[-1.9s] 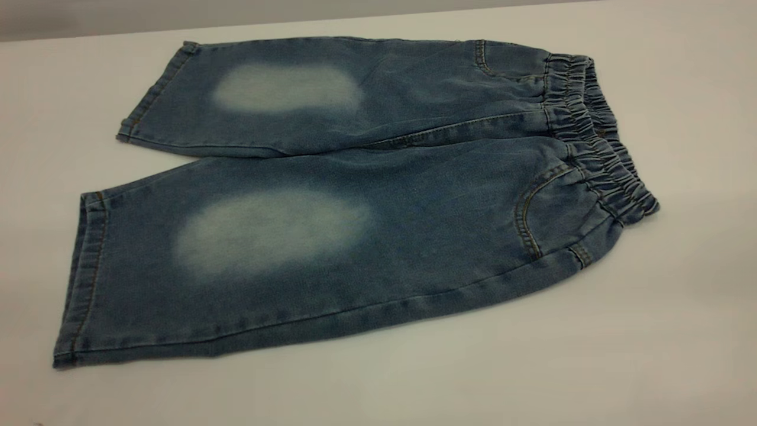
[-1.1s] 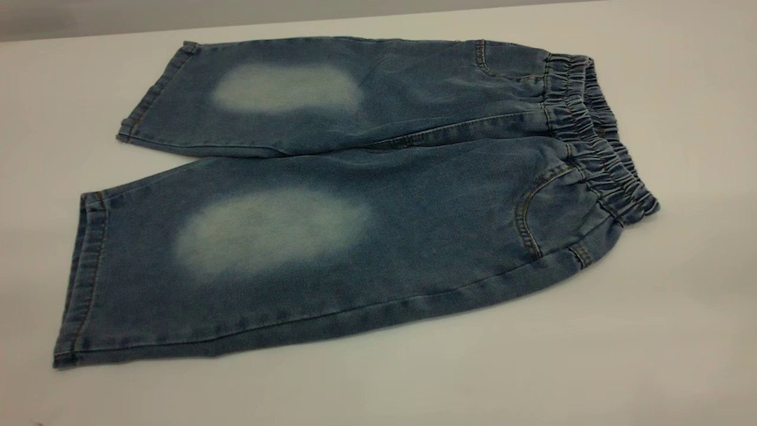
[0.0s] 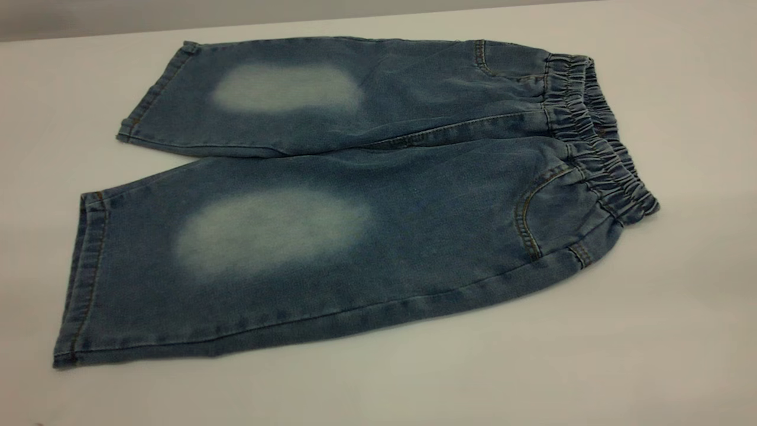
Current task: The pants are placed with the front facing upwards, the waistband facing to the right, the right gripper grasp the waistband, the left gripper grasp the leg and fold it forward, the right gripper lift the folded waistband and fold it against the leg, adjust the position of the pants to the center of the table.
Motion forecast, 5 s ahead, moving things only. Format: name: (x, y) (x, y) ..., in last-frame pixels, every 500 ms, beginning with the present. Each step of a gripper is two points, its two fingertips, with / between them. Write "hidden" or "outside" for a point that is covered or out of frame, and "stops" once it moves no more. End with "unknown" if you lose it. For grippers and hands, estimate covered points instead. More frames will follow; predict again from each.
right gripper: outside outside outside outside (654, 234)/(721, 245) (634, 182)/(699, 192) (629, 189)/(687, 210) (622, 202)/(673, 228) (613, 212)/(657, 241) (610, 203)/(651, 233) (611, 195)/(651, 224)

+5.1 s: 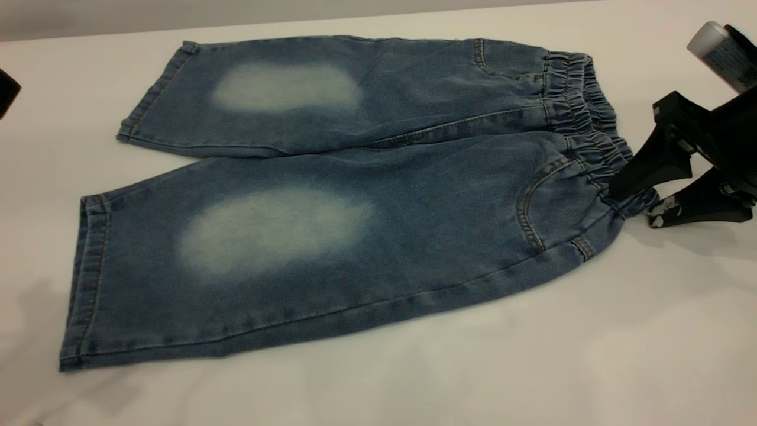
left gripper: outside outside outside outside outside outside outside outside outside (30, 306)/(40, 358) (76, 321)/(80, 372)
right gripper: (612, 194)/(652, 222) (618, 191)/(660, 216) (611, 181)/(650, 208) (589, 179)/(629, 214) (585, 184)/(617, 207) (595, 183)/(611, 192) (591, 158)/(605, 167) (584, 131)/(599, 140) (580, 110)/(595, 120) stops

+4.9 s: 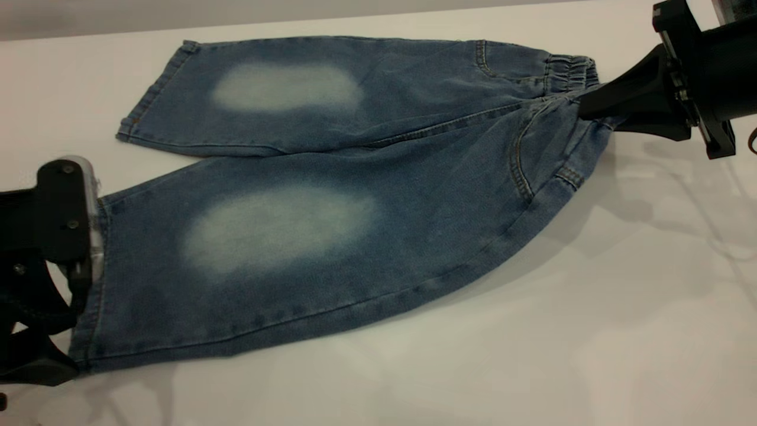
blue denim pants: (337, 188) (337, 188) (337, 188) (337, 188) (337, 188) (337, 188) (337, 188) (338, 188) (348, 180) (361, 184) (372, 173)
left gripper: (73, 319)/(78, 372) (84, 325)/(87, 374) (91, 331)/(92, 375) (92, 344)/(92, 371) (93, 357)/(91, 371) (93, 353)/(91, 364) (93, 341)/(91, 352) (92, 318)/(90, 328) (71, 208)/(69, 218) (38, 119)/(36, 130) (55, 87)/(51, 98)
right gripper: (580, 110)/(595, 120) (580, 112)/(595, 121) (580, 112)/(595, 122) (580, 112)/(595, 121) (579, 111)/(594, 121) (577, 109)/(592, 119) (574, 106)/(590, 116) (571, 104)/(587, 114) (580, 107)/(595, 117) (603, 112)/(620, 123) (611, 108)/(629, 121)

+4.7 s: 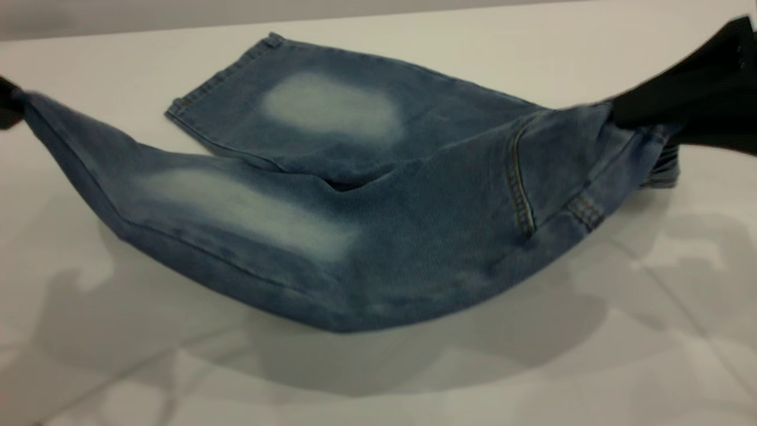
blue denim pants: (365, 188) (376, 164) (386, 141) (396, 117) (399, 116) (401, 119) (405, 125) (408, 132) stops
left gripper: (26, 98)/(24, 110) (72, 81)/(67, 92) (118, 64)/(110, 73) (164, 47)/(153, 55) (186, 53)/(174, 62) (200, 57)/(187, 68) (208, 59)/(194, 75) (216, 60)/(201, 81) (230, 51)/(215, 77) (256, 26)/(246, 48) (279, 44)/(264, 64)
right gripper: (613, 114)/(630, 125) (611, 104)/(629, 119) (609, 95)/(627, 113) (607, 86)/(626, 107) (609, 82)/(629, 107) (611, 88)/(635, 120) (611, 103)/(644, 143) (611, 118)/(653, 167) (612, 124)/(656, 178) stops

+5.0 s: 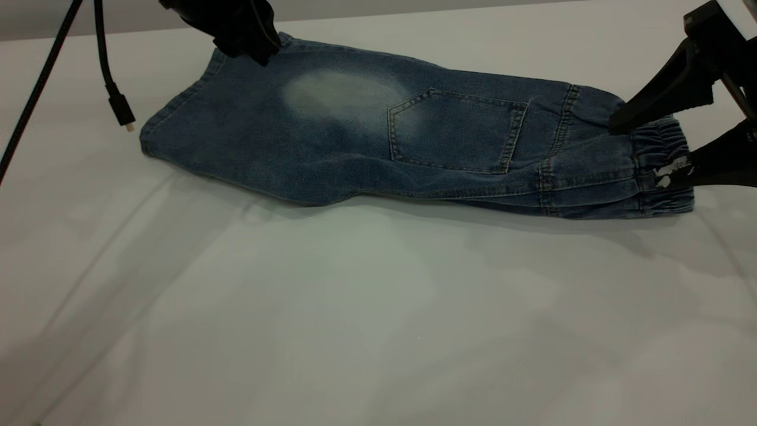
blue denim pants: (409, 135) (409, 135) (409, 135) (409, 135) (409, 135) (409, 135) (410, 136) (412, 137) (411, 136) (410, 132) (414, 111)
left gripper: (279, 44)/(264, 64) (280, 42)/(265, 63) (282, 40)/(265, 61) (283, 39)/(266, 60) (283, 38)/(267, 58) (283, 38)/(267, 58) (283, 38)/(267, 58) (283, 38)/(267, 58) (290, 57)/(275, 77) (314, 116)/(301, 137) (341, 129)/(331, 151)
right gripper: (612, 124)/(656, 178) (611, 124)/(662, 186) (610, 123)/(667, 194) (608, 124)/(669, 201) (602, 126)/(660, 203) (614, 126)/(669, 201) (616, 134)/(665, 210) (618, 150)/(655, 216) (626, 152)/(649, 193) (636, 131)/(648, 162) (649, 19)/(657, 39)

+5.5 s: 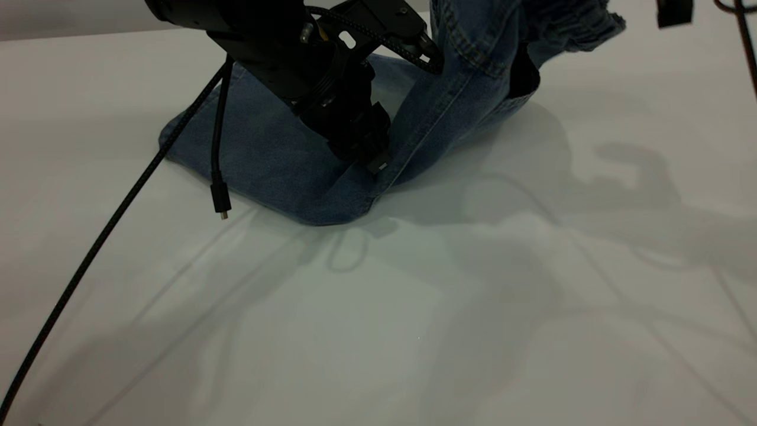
blue denim pants: (384, 104) (376, 101) (373, 102) (374, 105) (378, 111) (374, 116) (378, 122) (372, 116) (363, 107) (356, 103) (352, 113)
left gripper: (388, 149)/(376, 173) (381, 133)/(369, 156) (321, 101)/(310, 120) (295, 110)/(284, 128) (326, 140)/(315, 160) (337, 147)/(325, 167) (354, 156)/(342, 176) (351, 132)/(338, 152) (344, 102)/(330, 122) (328, 79)/(313, 99) (289, 74)/(275, 92)

